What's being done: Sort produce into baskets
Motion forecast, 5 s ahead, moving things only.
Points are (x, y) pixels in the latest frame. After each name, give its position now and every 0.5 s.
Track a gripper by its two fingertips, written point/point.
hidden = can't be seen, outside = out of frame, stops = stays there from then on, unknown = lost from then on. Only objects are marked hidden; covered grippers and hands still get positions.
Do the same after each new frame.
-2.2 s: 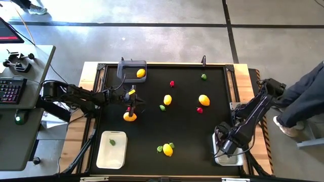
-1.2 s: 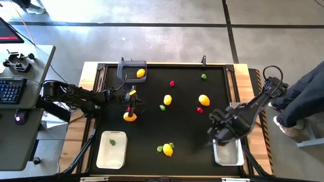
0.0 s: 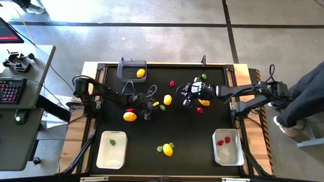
small green pepper: (163, 108) (163, 108) (159, 113) (143, 127) (129, 135) (118, 143) stops
left gripper: (162, 104)/(159, 111) (164, 106)/(162, 111) (160, 111)/(158, 116) (144, 125)/(141, 129) (131, 134)/(127, 138) (121, 141)/(116, 145) (120, 143)/(114, 147) (124, 140)/(115, 145) (132, 129)/(127, 133) (139, 120)/(137, 122) (141, 112)/(140, 114)
right gripper: (181, 94)/(181, 92) (179, 89)/(179, 88) (179, 88)/(179, 87) (179, 88)/(179, 87) (179, 88)/(179, 87) (179, 89)/(179, 87) (179, 91)/(179, 89) (175, 99)/(176, 97) (167, 103)/(173, 99) (161, 105)/(172, 100) (163, 104)/(171, 100)

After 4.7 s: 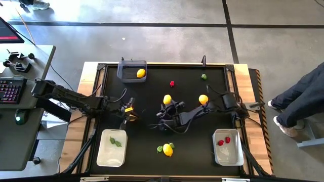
yellow lemon: (167, 100) (166, 97) (167, 97) (167, 96) (167, 95) (166, 94) (167, 95) (167, 95) (165, 94) (165, 93) (165, 90)
left gripper: (139, 117)/(139, 119) (142, 109)/(141, 110) (142, 102)/(142, 104) stops
right gripper: (161, 104)/(172, 100) (164, 104)/(171, 101) (164, 101)/(172, 97) (165, 98)/(172, 93) (165, 95)/(172, 88) (165, 95)/(173, 86) (168, 100)/(175, 91) (166, 99)/(176, 91) (165, 98)/(175, 90) (165, 97)/(175, 88) (166, 93)/(177, 84)

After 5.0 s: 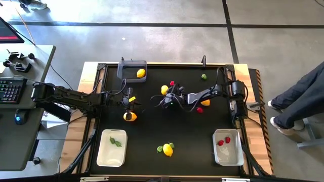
right gripper: (166, 93)/(177, 84) (166, 94)/(176, 86) (165, 94)/(175, 85) (166, 90)/(174, 83) (165, 94)/(173, 86) (165, 93)/(173, 85) (166, 88)/(173, 81) (165, 86)/(173, 79) (166, 89)/(174, 82) (164, 89)/(170, 82) (162, 95)/(164, 86)

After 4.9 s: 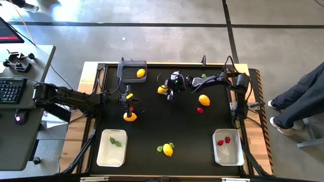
yellow lemon: (163, 89) (160, 93) (154, 100) (150, 104) (150, 104) (149, 104) (144, 93) (136, 78) (132, 70) (135, 70) (135, 71)
left gripper: (141, 100)/(141, 102) (141, 100)/(141, 102) (141, 100)/(141, 104) (143, 100)/(142, 111) (146, 100)/(145, 110) (149, 100)/(147, 109) (144, 89)/(145, 98) (135, 74)/(138, 82) (131, 66)/(135, 74) (134, 66)/(138, 75) (134, 67)/(139, 77)
right gripper: (162, 94)/(165, 85) (162, 98)/(162, 89) (156, 104)/(155, 96) (153, 108)/(151, 100) (152, 108)/(151, 99) (152, 108)/(151, 99) (153, 106)/(154, 97) (153, 105)/(156, 95) stops

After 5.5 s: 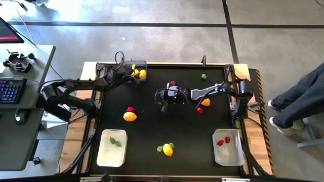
small red pepper: (172, 84) (172, 84) (172, 84) (172, 84) (172, 84) (172, 84) (172, 81) (171, 80) (170, 83) (173, 92) (185, 106)
left gripper: (133, 68)/(139, 79) (139, 82)/(141, 87) (141, 92)/(142, 94) (141, 96)/(141, 97) (141, 97)/(141, 98) stops
right gripper: (154, 103)/(156, 94) (154, 104)/(156, 100) (158, 104)/(158, 102) (162, 100)/(165, 96) (165, 94)/(171, 87) (168, 88)/(176, 79) (169, 86)/(175, 79) (170, 84)/(173, 79) (169, 86)/(171, 81) (172, 94)/(174, 89) (189, 111)/(189, 106)

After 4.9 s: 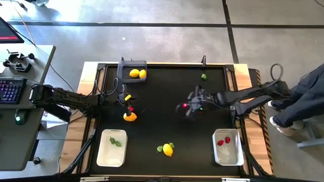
small red pepper: (185, 106) hidden hidden hidden hidden hidden hidden (225, 134) stops
right gripper: (185, 108)/(186, 103) (204, 124)/(204, 119) (221, 136)/(219, 132) (225, 137)/(222, 133) (226, 138)/(220, 132) (217, 129)/(212, 122) (206, 116)/(203, 109) (195, 103)/(194, 98) (186, 90)/(186, 88) (186, 87)/(186, 86) (186, 85)/(186, 83)

